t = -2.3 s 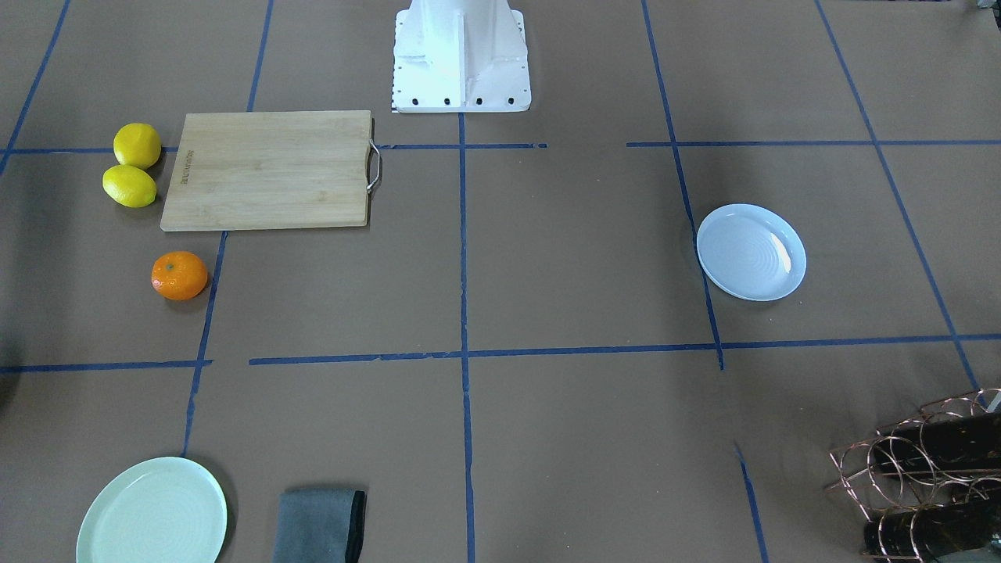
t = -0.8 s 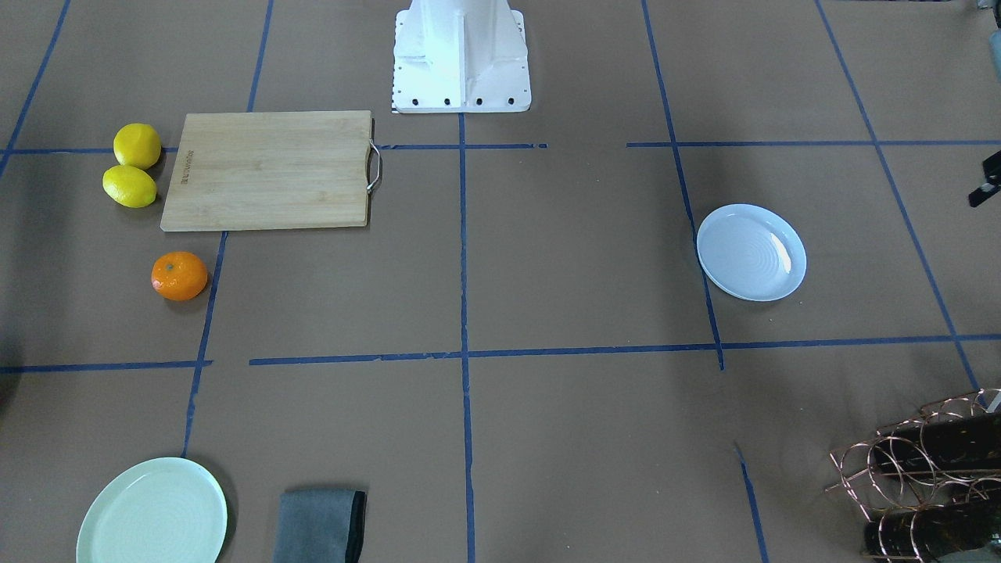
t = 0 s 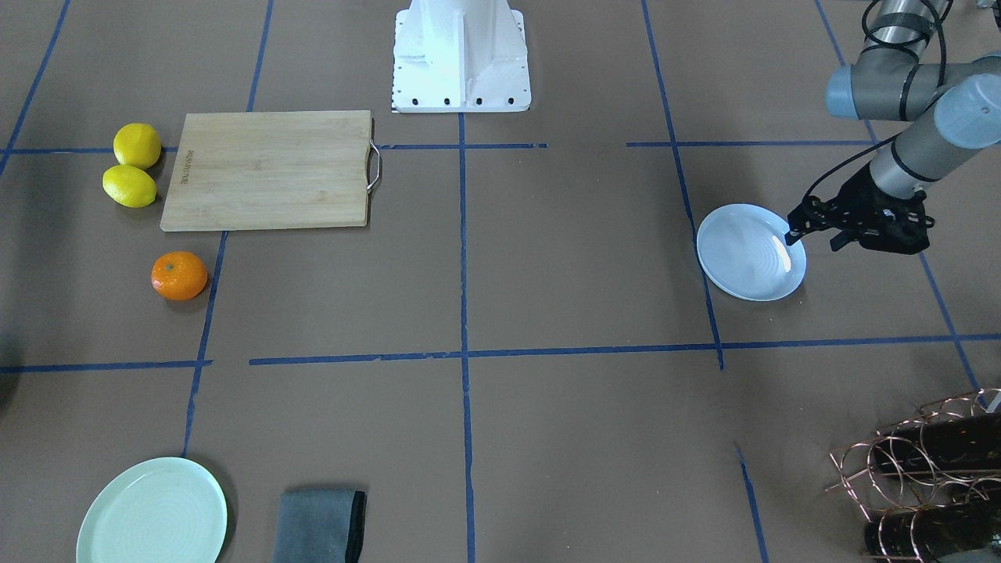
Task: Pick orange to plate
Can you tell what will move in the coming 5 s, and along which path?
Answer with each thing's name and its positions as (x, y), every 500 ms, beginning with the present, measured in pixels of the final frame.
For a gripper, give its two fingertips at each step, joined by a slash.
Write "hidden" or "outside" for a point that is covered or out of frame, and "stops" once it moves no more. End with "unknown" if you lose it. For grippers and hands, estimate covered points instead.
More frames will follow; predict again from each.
pale blue plate: (751, 252) (750, 252) (747, 252) (642, 252) (536, 253) (475, 254) (465, 255) stops
robot's left gripper: (818, 250)/(777, 245) (807, 253)/(775, 250) (795, 254)/(778, 252) (739, 245)/(738, 245) (589, 244)/(588, 244) (525, 253)/(524, 253) (514, 250)/(512, 250) (518, 247)/(499, 245) (524, 246)/(498, 244) stops
robot's right gripper: outside outside outside outside outside outside outside outside (115, 257)/(58, 274) (172, 257)/(115, 272) (203, 263)/(146, 277)

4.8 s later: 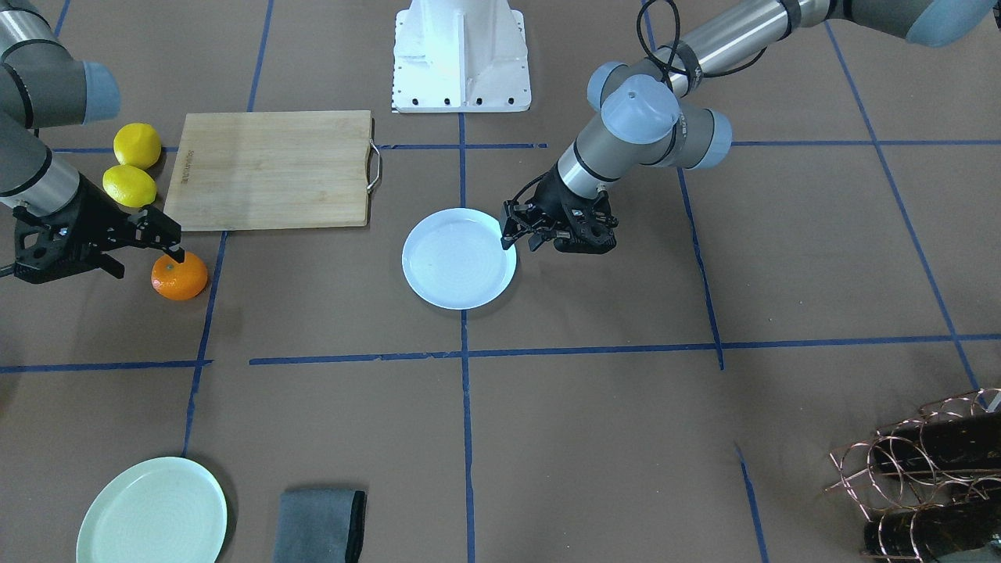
orange: (180, 275) (180, 275) (180, 275) (187, 277) (203, 280) (242, 278) (375, 255) (418, 256) (458, 257) stops
robot's left gripper: (531, 246)/(505, 244) (532, 245)/(506, 244) (531, 244)/(505, 242) (569, 220)/(534, 214) (664, 206)/(619, 197) (750, 218)/(702, 208) (854, 223)/(797, 210) (867, 222)/(809, 209) (865, 221)/(807, 207) (861, 219)/(804, 205) (869, 218)/(812, 203)
robot's right gripper: (198, 260)/(144, 274) (201, 274)/(143, 286) (205, 275)/(148, 286) (214, 273)/(158, 281) (212, 275)/(165, 282) (261, 281)/(215, 288) (397, 257)/(352, 260) (473, 260)/(429, 260) (484, 262)/(440, 262) (486, 262)/(436, 261) (478, 244)/(424, 245)

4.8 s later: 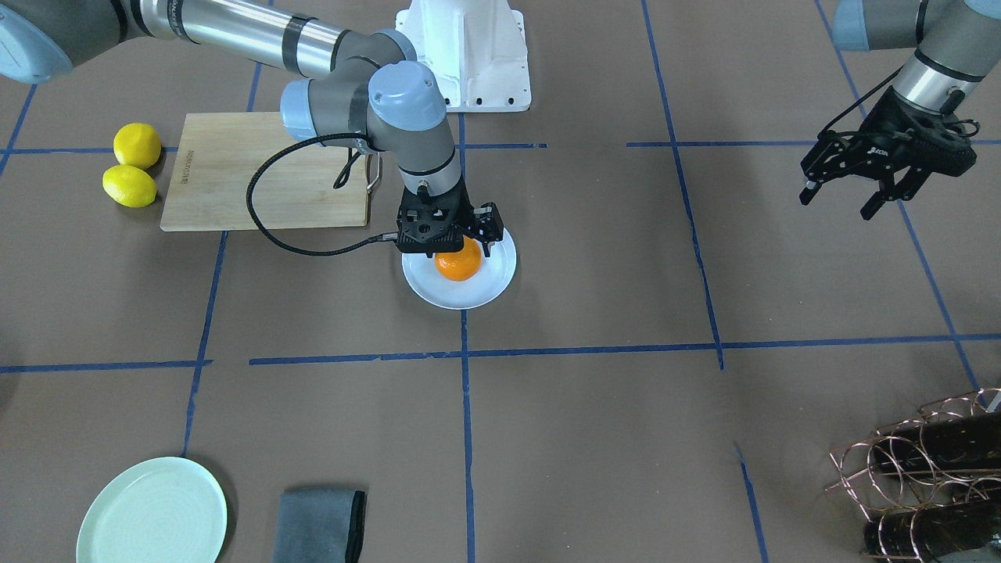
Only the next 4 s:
robot's left gripper: (861, 218)/(805, 204) (911, 218)/(851, 203) outside/(990, 203) outside outside outside outside outside outside
robot's right gripper: (489, 258)/(436, 258) (426, 209)/(368, 214) (237, 210)/(170, 221) (8, 226)/outside outside outside outside outside outside

